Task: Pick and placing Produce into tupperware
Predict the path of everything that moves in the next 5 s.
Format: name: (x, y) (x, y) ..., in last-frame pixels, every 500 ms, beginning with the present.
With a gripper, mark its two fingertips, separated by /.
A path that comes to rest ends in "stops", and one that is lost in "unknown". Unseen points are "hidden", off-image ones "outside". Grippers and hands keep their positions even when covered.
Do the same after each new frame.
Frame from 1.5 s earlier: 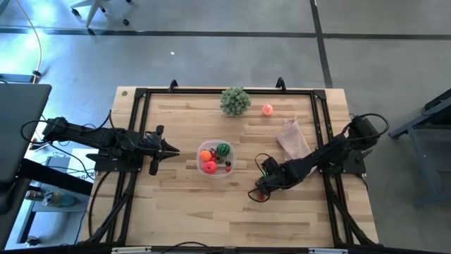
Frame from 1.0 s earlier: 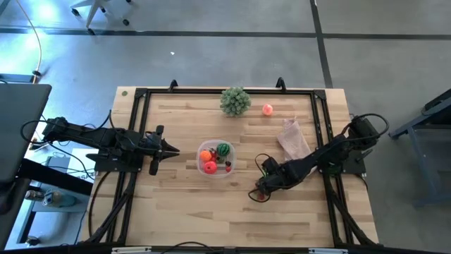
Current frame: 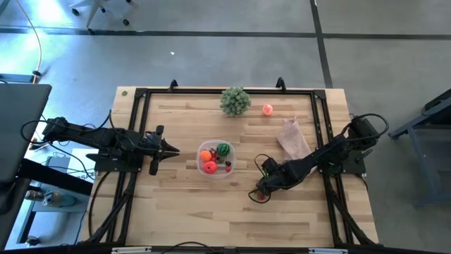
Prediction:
green lime: (266, 172) (247, 163) (229, 154) (224, 154) (223, 157) (222, 160) stops
robot's right gripper: (263, 181)/(271, 175) (251, 175)/(257, 167) (227, 159)/(232, 150) (219, 162)/(223, 154) (219, 165)/(222, 156) (219, 164)/(222, 155) (218, 165)/(223, 154) (222, 164)/(226, 151) (249, 182)/(254, 169) (280, 188)/(288, 177) (287, 192)/(295, 182)

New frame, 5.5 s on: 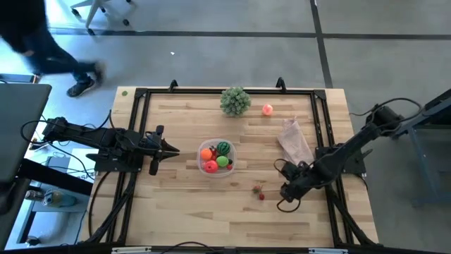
robot's right gripper: (282, 188)/(287, 180) (282, 192)/(287, 183) (281, 190)/(286, 182) (280, 188)/(285, 182) (281, 187)/(284, 183) (282, 186)/(284, 184) (277, 186)/(278, 184) (242, 168)/(243, 164) (222, 157)/(222, 154) (218, 154)/(218, 152) (214, 156)/(214, 154)

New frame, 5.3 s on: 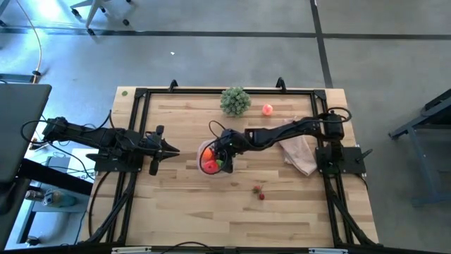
strawberry with green leaves: (256, 189) (256, 189) (256, 189) hidden (256, 189) (256, 189) hidden hidden hidden hidden (242, 174)
robot's right gripper: (214, 158)/(214, 156) (214, 159)/(214, 154) (222, 164)/(222, 158) (250, 183)/(251, 177) (258, 189)/(260, 181) (258, 194)/(261, 184) (254, 195)/(256, 186) (255, 194)/(257, 185) (254, 190)/(256, 184) (252, 189)/(253, 184) (242, 178)/(243, 172)

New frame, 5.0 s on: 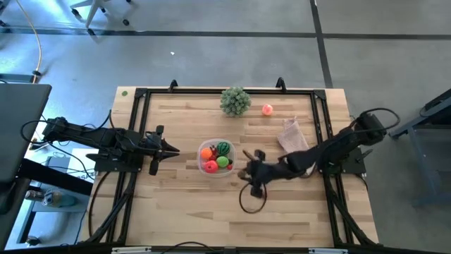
strawberry with green leaves: (242, 174) (221, 159) (211, 155) (211, 155) hidden (214, 155) stops
robot's right gripper: (242, 178)/(243, 172) (221, 157)/(221, 151) (209, 163)/(209, 157) (211, 157)/(212, 151) (213, 155)/(214, 148) (213, 154)/(214, 146) (226, 158)/(226, 149) (248, 174)/(250, 165) (263, 191)/(268, 185) (265, 199)/(271, 196) (263, 196)/(269, 194)

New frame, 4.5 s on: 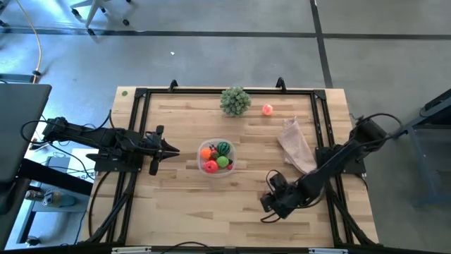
robot's right gripper: (265, 199)/(271, 196) (263, 196)/(269, 194) (263, 199)/(269, 196) (261, 197)/(268, 194) (259, 194)/(266, 190) (262, 196)/(267, 194) (264, 200)/(268, 197) (264, 199)/(267, 197) (261, 198)/(264, 196) (245, 193)/(246, 189) (231, 159)/(232, 155)

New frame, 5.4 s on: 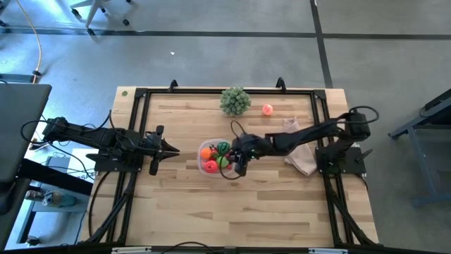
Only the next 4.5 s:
robot's right gripper: (227, 159)/(228, 155) (225, 159)/(225, 155) (226, 159)/(226, 155) (226, 161)/(226, 155) (228, 151)/(229, 145) (253, 112)/(259, 110) (263, 99)/(269, 99) (262, 99)/(267, 99) (263, 104)/(268, 104) (261, 96)/(267, 97)

